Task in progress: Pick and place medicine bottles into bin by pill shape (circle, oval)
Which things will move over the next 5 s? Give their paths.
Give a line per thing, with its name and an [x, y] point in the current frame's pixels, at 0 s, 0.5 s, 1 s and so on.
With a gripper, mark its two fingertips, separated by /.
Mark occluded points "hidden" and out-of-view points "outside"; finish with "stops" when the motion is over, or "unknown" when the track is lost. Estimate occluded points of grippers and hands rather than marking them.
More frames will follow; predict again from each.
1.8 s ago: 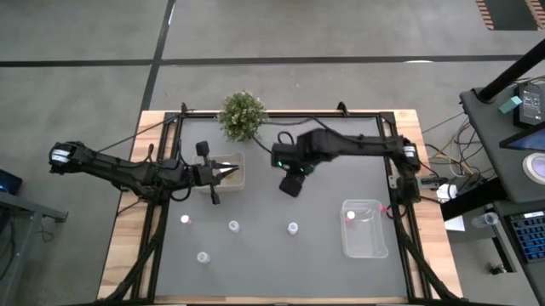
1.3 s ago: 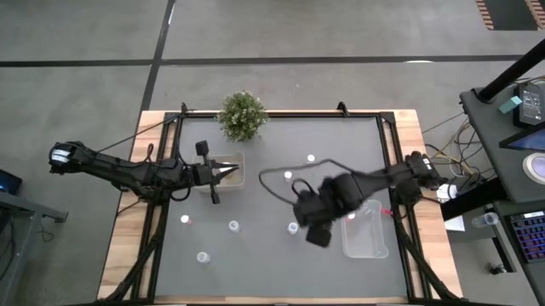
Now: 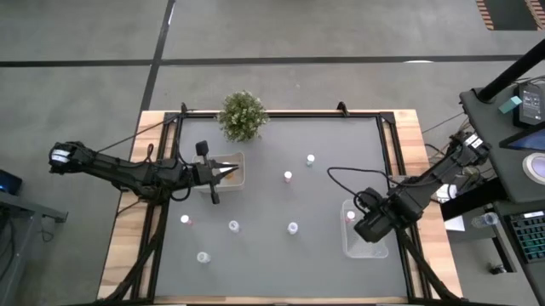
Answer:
robot's left gripper: [237, 165]/[238, 166] [237, 165]/[238, 166] [237, 165]/[238, 166] [237, 165]/[238, 166] [237, 165]/[238, 166] [237, 165]/[238, 166] [237, 165]/[238, 166] [237, 165]/[238, 166] [237, 163]/[237, 163] [256, 178]/[256, 179] [279, 196]/[279, 197]
robot's right gripper: [371, 219]/[375, 215] [369, 218]/[374, 214] [366, 216]/[370, 212] [366, 216]/[370, 212] [365, 216]/[371, 211] [365, 216]/[371, 211] [366, 215]/[372, 209] [339, 206]/[343, 200] [322, 211]/[322, 207] [312, 204]/[312, 202] [312, 186]/[313, 184]

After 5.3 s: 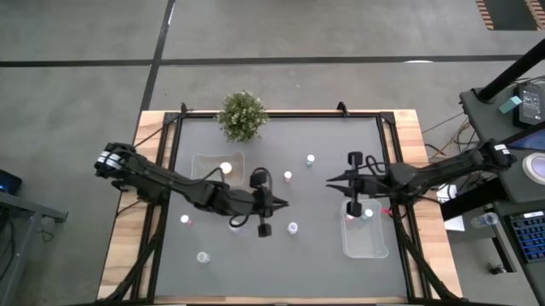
clear bottle with white cap: [293, 229] [293, 229] hidden hidden hidden hidden hidden [256, 186] [222, 169] [209, 165] hidden
robot's left gripper: [288, 204]/[288, 204] [293, 224]/[293, 224] [292, 227]/[292, 232] [295, 219]/[296, 233] [293, 219]/[295, 232] [294, 223]/[294, 229] [285, 211]/[286, 219] [255, 178]/[258, 185] [218, 163]/[223, 167] [204, 163]/[210, 165] [206, 164]/[213, 166]
robot's right gripper: [327, 184]/[327, 181] [342, 179]/[342, 176] stops

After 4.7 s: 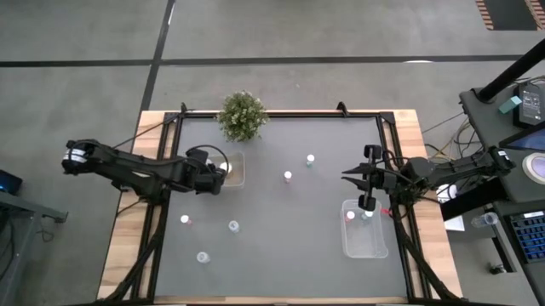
robot's left gripper: [206, 162]/[212, 164] [206, 165]/[213, 167] [208, 164]/[215, 165] [209, 162]/[216, 163] [209, 161]/[216, 163] [206, 161]/[217, 163] [209, 159]/[221, 163] [220, 171]/[230, 178] [245, 190]/[247, 203] [242, 203]/[243, 217] [227, 224]/[230, 235]
robot's right gripper: [341, 176]/[342, 174] [341, 176]/[342, 174] [342, 176]/[342, 173] [342, 176]/[342, 173] [342, 176]/[342, 173] [342, 176]/[342, 173] [342, 176]/[342, 173] [342, 176]/[342, 173] [331, 178]/[332, 175] [317, 184]/[317, 181] [312, 189]/[312, 186]

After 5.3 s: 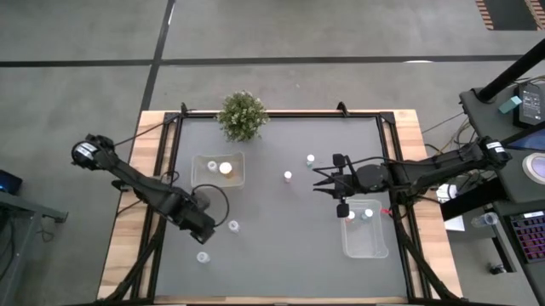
robot's left gripper: [191, 222]/[200, 231] [181, 216]/[190, 225] [182, 216]/[191, 225] [186, 220]/[190, 224] [194, 227]/[197, 231] [218, 229]/[220, 234] [256, 218]/[257, 224] [277, 211]/[277, 217] [281, 213]/[281, 219] stops
robot's right gripper: [313, 188]/[313, 186] [313, 188]/[313, 186] [313, 188]/[313, 186] [313, 188]/[313, 186] [313, 188]/[313, 186] [317, 191]/[317, 189] [328, 200]/[327, 198] [333, 202]/[332, 199] stops

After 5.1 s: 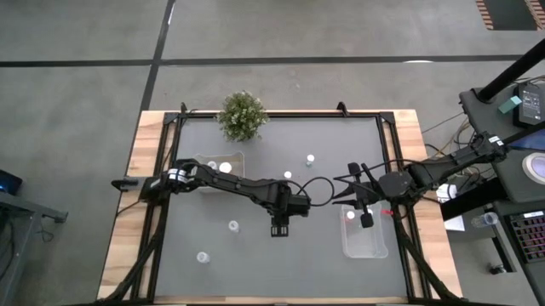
robot's left gripper: [283, 209]/[282, 218] [279, 205]/[279, 215] [281, 206]/[280, 217] [279, 201]/[276, 213] [259, 184]/[258, 197] [250, 179]/[250, 191] stops
robot's right gripper: [332, 202]/[332, 200] [331, 199]/[331, 197] [317, 207]/[317, 205] [301, 212]/[301, 209] [283, 216]/[283, 209] [284, 219]/[284, 208] [281, 217]/[282, 205] [281, 216]/[281, 207] [281, 215]/[281, 208] [281, 215]/[281, 208] [293, 212]/[293, 206]

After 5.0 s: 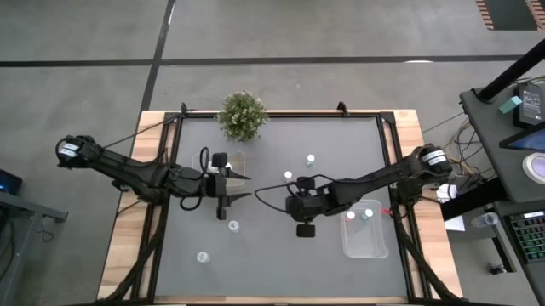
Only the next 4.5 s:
pink bottle with white cap: hidden [329, 220] [355, 226] [358, 231] [353, 233] [353, 234] [353, 234] hidden hidden [353, 234]
robot's right gripper: [293, 212]/[293, 206] [329, 220]/[331, 213] [362, 229]/[363, 222] [357, 233]/[358, 227] [352, 235]/[353, 228] [352, 236]/[353, 228] [354, 237]/[355, 228] [339, 228]/[341, 219] [317, 215]/[318, 206] [307, 212]/[306, 203]

